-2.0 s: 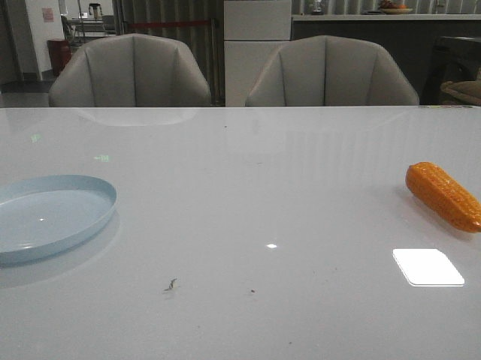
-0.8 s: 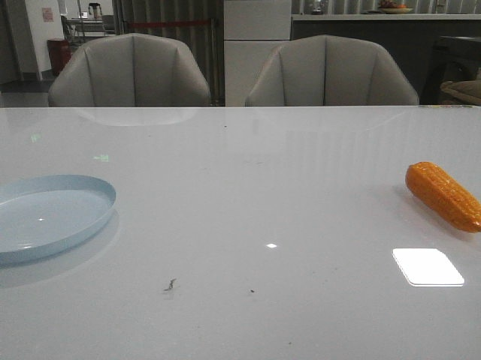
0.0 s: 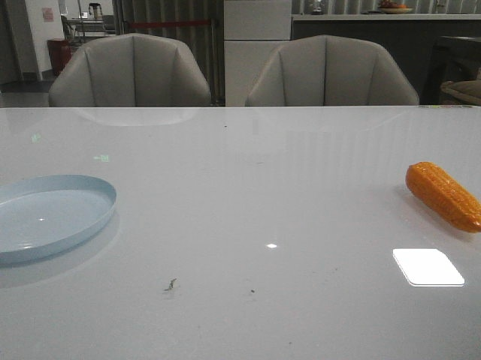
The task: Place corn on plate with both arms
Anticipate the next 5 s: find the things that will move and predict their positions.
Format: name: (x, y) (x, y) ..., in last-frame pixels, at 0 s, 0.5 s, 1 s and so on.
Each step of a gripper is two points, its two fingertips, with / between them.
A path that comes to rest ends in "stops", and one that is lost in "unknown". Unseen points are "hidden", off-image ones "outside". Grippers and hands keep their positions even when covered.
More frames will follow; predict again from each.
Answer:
light blue plate: (32, 218) (32, 218) (32, 218) (32, 218) (32, 218) (32, 218) (34, 216) (53, 183) (99, 137) (196, 140) (236, 193)
robot's left gripper: outside outside outside outside outside outside outside outside (25, 133)/(34, 130) (133, 133)/(142, 130) (168, 181)/(179, 178)

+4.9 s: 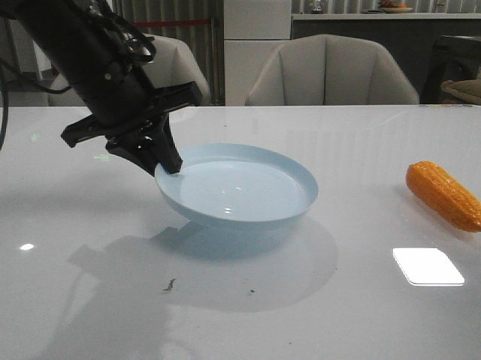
light blue plate: (236, 186) (234, 218) stops
orange corn cob: (445, 196) (445, 196) (445, 196) (445, 196) (445, 196) (446, 196) (431, 177) (342, 106) (251, 134) (251, 198) (252, 204)
robot's left gripper: (167, 177)/(176, 174) (160, 197)/(189, 190) (127, 74)/(156, 73) outside outside outside outside outside stops
robot's right gripper: outside outside outside outside (448, 130)/outside (427, 200)/(474, 200) (421, 197)/(459, 197) (316, 119)/(345, 112) (231, 157)/(261, 146) (232, 221)/(261, 209) (223, 211)/(261, 198)

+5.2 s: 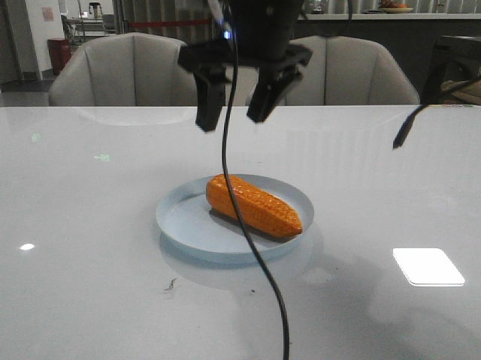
robot's right gripper: (205, 129)/(246, 122) outside outside outside outside outside outside outside outside outside outside

